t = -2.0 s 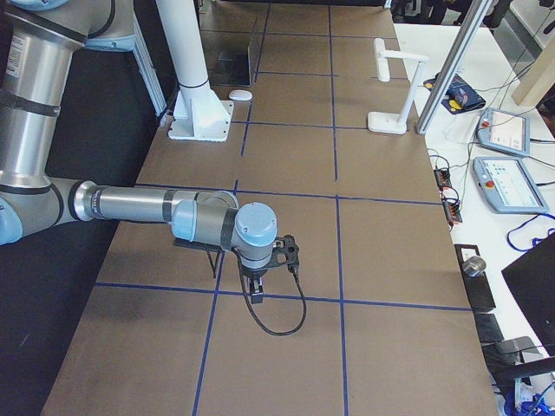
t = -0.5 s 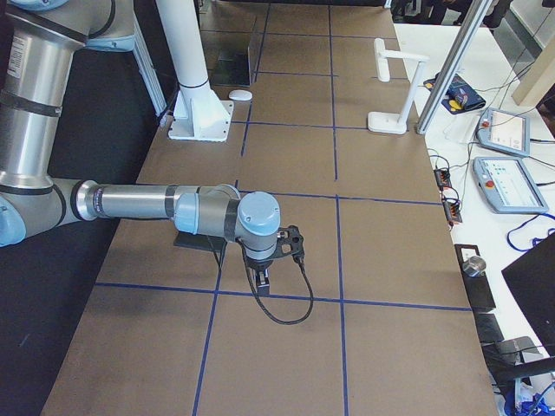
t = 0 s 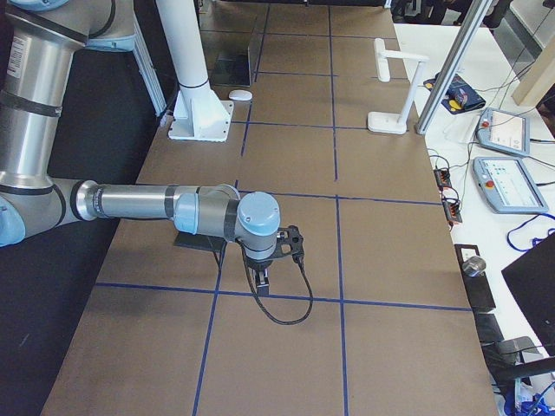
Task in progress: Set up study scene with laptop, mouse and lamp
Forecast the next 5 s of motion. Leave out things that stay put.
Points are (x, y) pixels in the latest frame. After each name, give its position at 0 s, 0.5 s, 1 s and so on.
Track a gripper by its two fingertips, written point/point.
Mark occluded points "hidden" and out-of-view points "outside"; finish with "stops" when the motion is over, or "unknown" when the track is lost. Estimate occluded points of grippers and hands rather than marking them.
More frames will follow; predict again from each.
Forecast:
grey laptop: (238, 62) (238, 62) (238, 62) (238, 62) (238, 62) (238, 62) (244, 65) (254, 68) (263, 71) (281, 78) (303, 86)
robot's left gripper: (319, 3)/(308, 10) (303, 25)/(288, 28) (281, 28)/(263, 27) (267, 35)/(250, 31) (261, 39)/(245, 34) (259, 42)/(247, 38) (255, 42)/(253, 42) (262, 41)/(260, 40) (278, 39)/(277, 39) (302, 41)/(301, 41) (328, 54)/(327, 54)

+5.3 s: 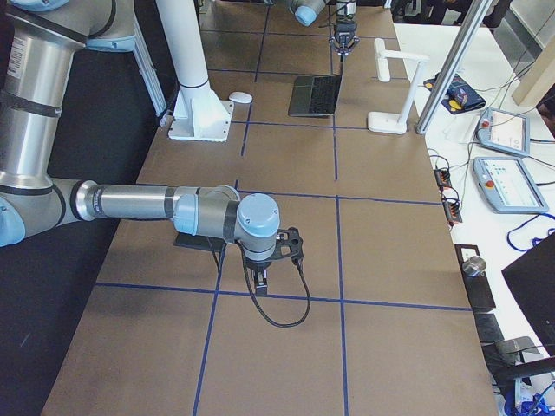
grey laptop: (318, 92) (326, 94) (333, 97) stops
robot's left gripper: (342, 64)/(341, 64) (354, 73)/(353, 73) (358, 74)/(354, 74) (367, 59)/(352, 60) (364, 36)/(346, 38) (349, 29)/(336, 32) (332, 17)/(326, 24) (327, 14)/(322, 21) stops
robot's right gripper: (256, 259)/(260, 289) (256, 259)/(259, 290) (255, 260)/(259, 290) (255, 260)/(259, 290) (262, 254)/(267, 284) (265, 246)/(269, 276) (263, 238)/(262, 268) (248, 238)/(243, 266) (239, 237)/(234, 264) (226, 239)/(222, 264) (222, 242)/(217, 266)

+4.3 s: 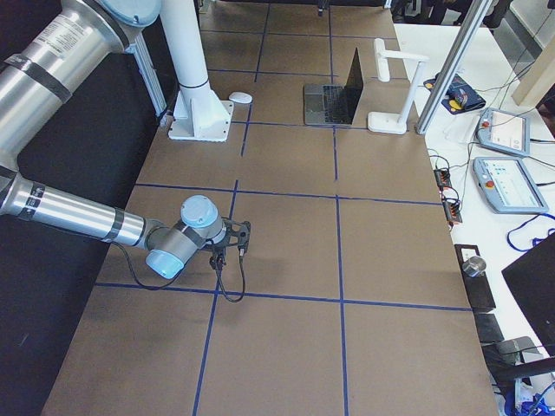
black mouse pad: (201, 237) hidden hidden hidden hidden hidden hidden hidden hidden (333, 137) (334, 138)
robot's right gripper: (229, 238)/(224, 264) (223, 243)/(218, 267) (220, 238)/(215, 261) (218, 236)/(214, 256) (217, 241)/(217, 241) (227, 219)/(226, 219) (256, 196)/(256, 197) (289, 166)/(289, 166) (324, 140)/(324, 140) (345, 133)/(344, 133) (349, 133)/(347, 138)

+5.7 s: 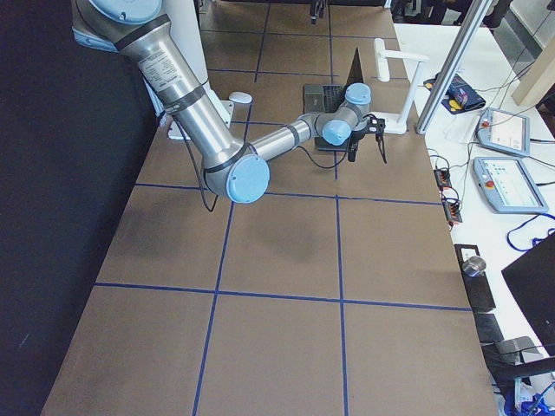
robot's left gripper: (321, 21)/(314, 27) (304, 40)/(296, 47) (281, 56)/(274, 64) (257, 71)/(250, 80) (239, 82)/(230, 90) (236, 89)/(228, 97) (241, 89)/(233, 98) (242, 90)/(235, 100) (242, 92)/(235, 102) stops
robot's right gripper: (355, 143)/(352, 161) (355, 163)/(356, 183) (325, 200)/(333, 222) (281, 248)/(292, 275) (268, 259)/(278, 288) stops

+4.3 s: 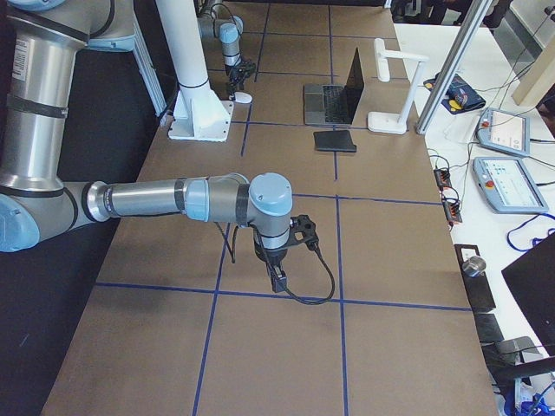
white computer mouse: (240, 97) (243, 96) (247, 96) (255, 95) (275, 95) (294, 105) (313, 118) (329, 130) (333, 136) (333, 140) (333, 142)
robot's left gripper: (242, 93)/(235, 103) (242, 95)/(235, 103) (242, 96)/(237, 103) (256, 93)/(252, 100) (273, 92)/(271, 99) (289, 103)/(288, 110) (309, 119)/(309, 126) (326, 131)/(328, 139) (330, 134)/(332, 142) (330, 132)/(332, 143) (329, 128)/(331, 140)
robot's right gripper: (267, 260)/(277, 289) (267, 258)/(277, 287) (267, 258)/(277, 287) (265, 260)/(275, 290) (263, 271)/(266, 303) (271, 270)/(273, 301) stops

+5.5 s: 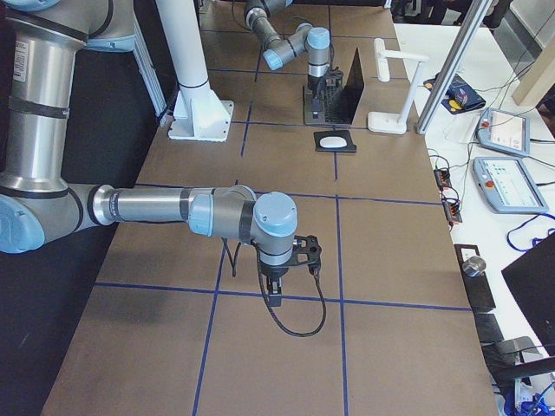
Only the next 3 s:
robot's left gripper: (317, 108)/(316, 119) (313, 71)/(308, 80) (322, 36)/(315, 44) (318, 6)/(312, 14) outside/(299, 6) outside/(293, 2) outside/(293, 2)

